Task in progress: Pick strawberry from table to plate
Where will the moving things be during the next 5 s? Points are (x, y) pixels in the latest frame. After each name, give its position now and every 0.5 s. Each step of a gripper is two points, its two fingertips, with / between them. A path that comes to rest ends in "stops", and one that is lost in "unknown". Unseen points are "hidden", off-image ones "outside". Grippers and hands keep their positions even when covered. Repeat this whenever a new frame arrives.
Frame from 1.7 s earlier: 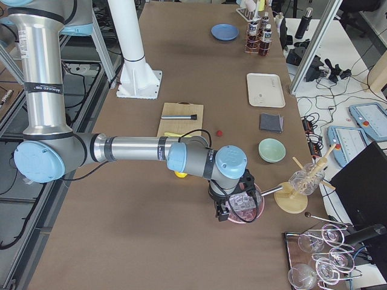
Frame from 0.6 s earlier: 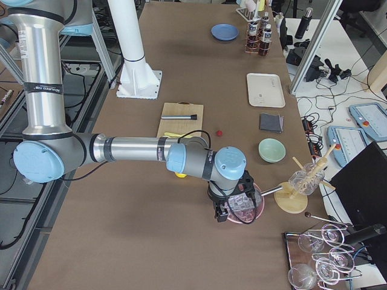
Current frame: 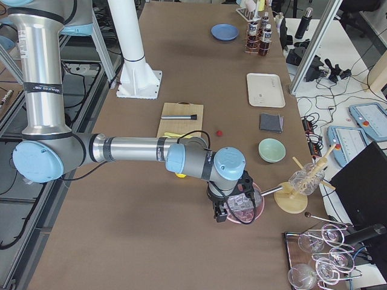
blue plate: (224, 32) (224, 32) (224, 32) (224, 32) (224, 32) (224, 32) (224, 32) (225, 32) (227, 33) (229, 33) (224, 45)
left gripper: outside outside outside outside (224, 22)/(225, 21) (224, 24)/(225, 22) (224, 26)/(225, 24) (225, 27)/(225, 25) (225, 27)/(226, 25) (226, 26)/(227, 25) (221, 37)/(221, 36)
right gripper: (219, 222)/(216, 216) (219, 221)/(216, 216) (219, 220)/(216, 215) (219, 217)/(216, 212) (219, 214)/(216, 209) (219, 212)/(217, 207) (219, 210)/(217, 205) (221, 202)/(219, 197) (224, 186)/(222, 181) (227, 170)/(225, 166) (228, 151)/(225, 147)

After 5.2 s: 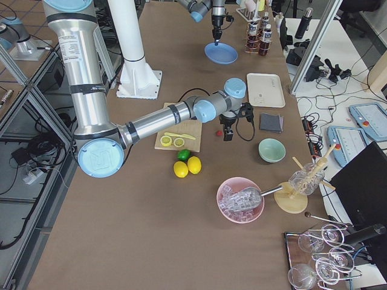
red strawberry: (220, 133) (220, 133) (220, 133) (220, 133) (220, 133) (222, 123) (216, 103) (211, 83) (209, 83) stops
blue plate: (221, 53) (213, 71) (211, 77) (210, 81) stops
left gripper: (216, 45)/(216, 44) (208, 62)/(208, 61) (206, 68)/(206, 66) (205, 72)/(205, 70) (205, 72)/(205, 71) (208, 68)/(208, 65) (214, 52)/(214, 49) (220, 36)/(220, 33) (219, 31)/(219, 30) (219, 29)/(219, 28) (218, 27)/(218, 25)
right gripper: (227, 141)/(225, 137) (225, 134)/(223, 131) (223, 136)/(222, 133) (222, 137)/(220, 133) (220, 137)/(218, 133) (222, 125)/(221, 122) (216, 105)/(216, 102) (211, 85)/(210, 82) (209, 85)/(209, 82) (208, 87)/(208, 83) (208, 90)/(208, 85)

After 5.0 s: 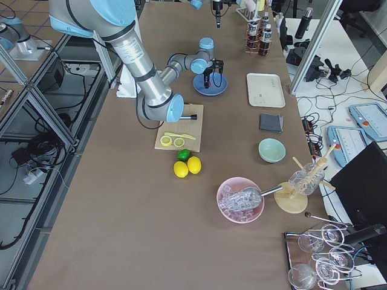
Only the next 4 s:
left gripper: (218, 28)/(218, 26) (219, 20)/(219, 18) (219, 12)/(220, 10) (220, 8)/(220, 6) outside outside outside outside outside
right gripper: (207, 88)/(207, 83) (221, 108)/(221, 104) (236, 128)/(235, 124) (242, 150)/(241, 146) (239, 174)/(237, 169) (235, 198)/(232, 193) (233, 214)/(230, 208) stops

